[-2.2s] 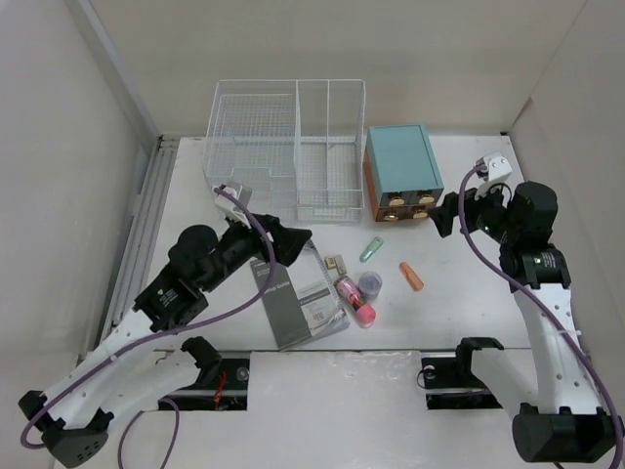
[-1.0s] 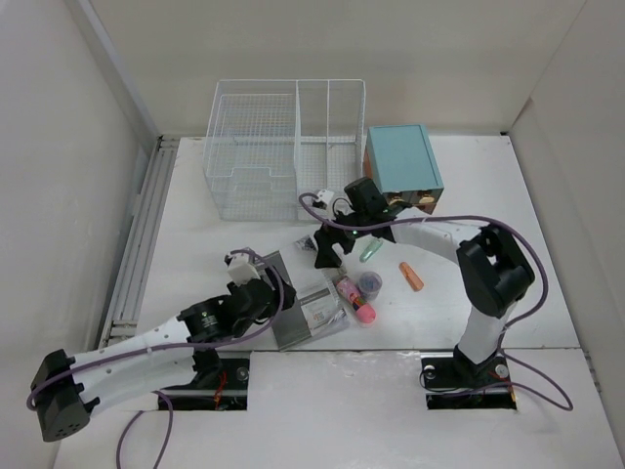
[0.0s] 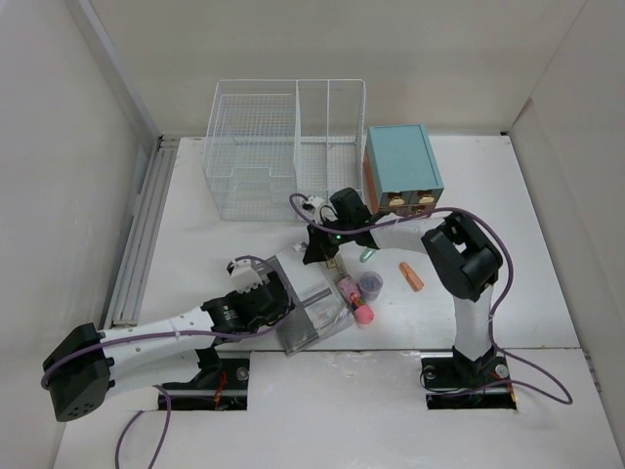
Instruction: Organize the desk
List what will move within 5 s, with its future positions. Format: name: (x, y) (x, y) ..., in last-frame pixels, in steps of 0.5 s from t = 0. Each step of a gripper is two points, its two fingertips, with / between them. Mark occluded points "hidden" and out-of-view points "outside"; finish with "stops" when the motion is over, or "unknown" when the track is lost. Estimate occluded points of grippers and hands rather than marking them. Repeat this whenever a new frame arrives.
grey and white booklet: (304, 297) (310, 279) (312, 284) (314, 285) (316, 285) (317, 256) (322, 215) (331, 149) (339, 107) (355, 104) (370, 107)
pink-capped tube: (355, 299) (364, 289) (368, 284) (368, 284) (368, 285) (358, 291) (349, 296) (356, 292) (363, 288) (358, 291) (350, 295)
small clear jar of paper clips: (370, 285) (381, 280) (386, 278) stops
robot's left gripper: (261, 310)/(289, 298) (263, 305)/(290, 290) (270, 296)/(298, 283) (278, 290)/(299, 282) (297, 283)/(300, 283) (296, 252)/(300, 253) (309, 226)/(313, 228) (320, 140)/(325, 141) (329, 108)/(334, 109) (341, 102)/(345, 102) (392, 121)/(397, 123)
robot's right gripper: (305, 261)/(305, 261) (310, 246)/(310, 245) (316, 244)/(316, 244) (316, 254)/(315, 254) (316, 257)/(316, 257) (324, 231)/(322, 207) (352, 217)/(351, 191) (397, 171)/(419, 144) (412, 170)/(435, 147) (419, 170)/(441, 150) (418, 172)/(438, 153)

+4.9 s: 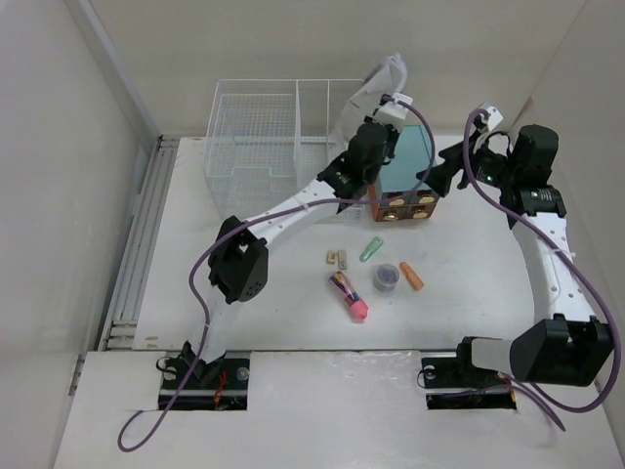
grey and white booklet: (369, 107) (373, 104) (377, 82) (375, 64) (365, 76) (356, 79) (347, 96) (347, 123) (344, 132) (340, 142) (339, 145)
pink-capped tube: (349, 296) (356, 292) (361, 289) (358, 290) (352, 294) (356, 292) (361, 290) (354, 293) (355, 293) (362, 289) (361, 289)
robot's left gripper: (383, 122)/(388, 123) (364, 110)/(369, 111) (364, 98)/(369, 99) (352, 88)/(358, 89) (344, 99)/(349, 100) (337, 99)/(342, 99) (338, 110)/(342, 110) (336, 134)/(340, 134) (323, 129)/(354, 129) (362, 123)/(366, 123) (329, 248)/(355, 254)
robot's right gripper: (417, 172)/(438, 153) (423, 172)/(443, 153) (422, 173)/(441, 155) (421, 174)/(441, 156) (422, 174)/(441, 156) (423, 174)/(442, 157) (426, 173)/(445, 157) (425, 174)/(443, 158) (424, 175)/(442, 159) (431, 171)/(444, 160) (406, 218)/(436, 195)

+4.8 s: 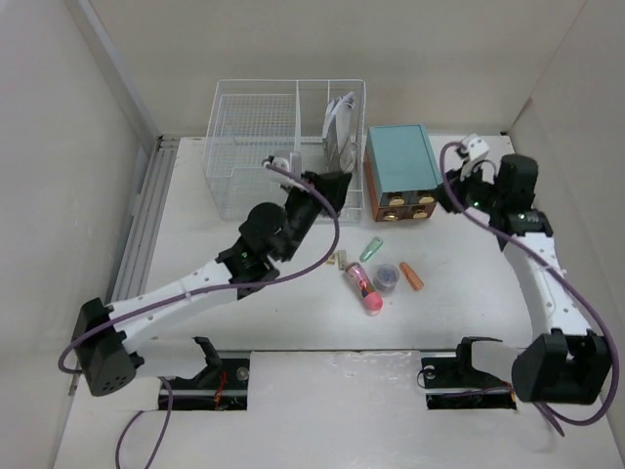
pink-capped tube: (364, 287) (356, 292) (355, 292) (358, 291) (362, 289) (363, 289) (365, 288) (365, 288) (365, 288) (365, 286) (365, 260)
clear drawer with gold handle: (395, 198) (395, 198) (395, 198) (395, 198) (395, 198) (396, 199) (399, 208) (401, 213) (402, 216) stops
robot's left gripper: (344, 173)/(351, 174) (313, 277)/(339, 280) (317, 287)/(341, 280) (328, 292)/(353, 281) (340, 286)/(364, 272) (349, 280)/(374, 264) (356, 276)/(380, 262) (355, 280)/(373, 273) (355, 281)/(372, 276) (352, 282)/(369, 277) (350, 262)/(369, 258)
robot's right gripper: (428, 192)/(438, 186) (406, 199)/(425, 190) (388, 205)/(405, 204) (386, 205)/(402, 208) (389, 199)/(401, 202) (391, 206)/(402, 208) (395, 223)/(406, 224) (396, 229)/(408, 229) (392, 239)/(411, 239) (390, 252)/(412, 249) (398, 237)/(419, 229)

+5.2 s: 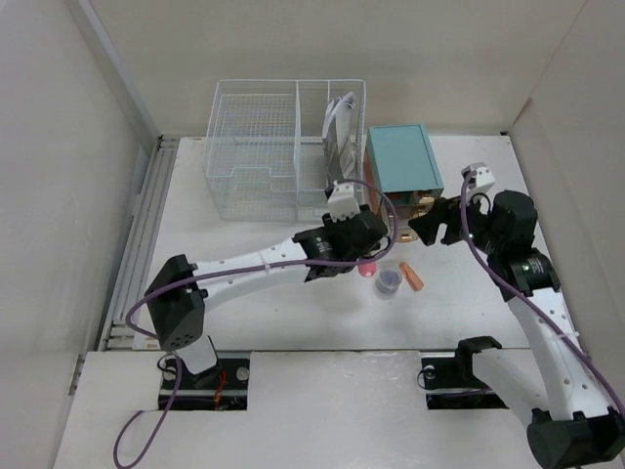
pink-capped tube: (364, 248) (383, 195) (398, 197) (401, 213) (399, 227) (396, 224) (396, 224) (397, 221) (397, 208) hidden hidden
clear drawer with gold handle: (402, 219) (402, 219) (402, 219) (403, 223) (404, 233) (404, 233) (404, 232) (404, 228) (400, 210) (395, 198) (395, 198)
robot's left gripper: (352, 236)/(371, 233) (372, 176)/(392, 172) (387, 180)/(405, 178) (394, 203)/(412, 204) (387, 210)/(413, 211) (392, 190)/(396, 190) (401, 260)/(404, 261) (397, 266)/(400, 267) (386, 233)/(390, 233) (385, 209)/(389, 209) (365, 229)/(391, 231)
robot's right gripper: (410, 219)/(433, 212) (441, 195)/(471, 194) (457, 189)/(489, 191) (459, 189)/(490, 193) (460, 189)/(492, 192) (466, 191)/(491, 194) (474, 191)/(474, 191) (459, 192)/(459, 192) (445, 198)/(451, 197) (429, 210)/(447, 208) (418, 212)/(436, 214)

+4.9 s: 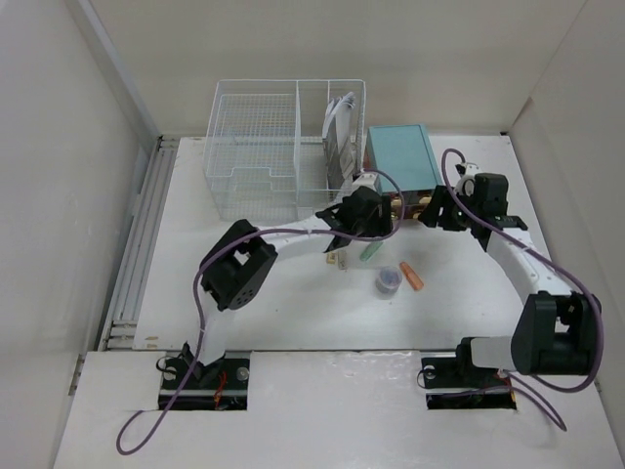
clear drawer with gold handle: (426, 196) (426, 196) (426, 196) (426, 197) (427, 203) (429, 207) stops
robot's left gripper: (367, 225)/(391, 227) (372, 241)/(400, 247) (368, 261)/(399, 270) (369, 256)/(401, 267) (377, 269)/(408, 282) (374, 275)/(399, 285) (375, 272)/(395, 280) (384, 258)/(405, 266) (404, 182)/(427, 187) (420, 193)/(441, 200) (416, 195)/(438, 202)
robot's right gripper: (419, 216)/(437, 218) (416, 202)/(433, 206) (418, 199)/(429, 202) (419, 208)/(430, 211) (421, 219)/(433, 222) (422, 225)/(433, 228) (418, 230)/(437, 231) (419, 231)/(439, 229) (472, 197)/(473, 197) (481, 196)/(483, 196) (482, 196)/(484, 196)

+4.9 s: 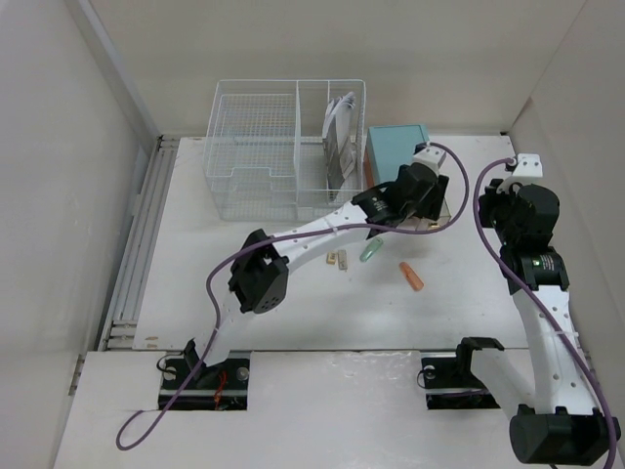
clear drawer with gold handle: (431, 211) (431, 211) (431, 211) (431, 211) (431, 211) (430, 209) (427, 200) stops
robot's left gripper: (417, 196)/(438, 203) (415, 188)/(435, 194) (418, 195)/(438, 201) (415, 193)/(440, 201) (399, 201)/(403, 202) (330, 253)/(362, 259) (327, 261)/(359, 263) (325, 266)/(354, 268) (324, 259)/(351, 260) (334, 266)/(363, 267) (327, 271)/(356, 272)
robot's right gripper: (482, 196)/(484, 196) (481, 196)/(483, 196) (480, 197)/(482, 197) (479, 197)/(480, 197) (440, 221)/(440, 221) (428, 232)/(428, 232) (425, 215)/(425, 215) (426, 206)/(426, 206) (417, 213)/(427, 214) (413, 225)/(427, 231) (410, 216)/(423, 224)

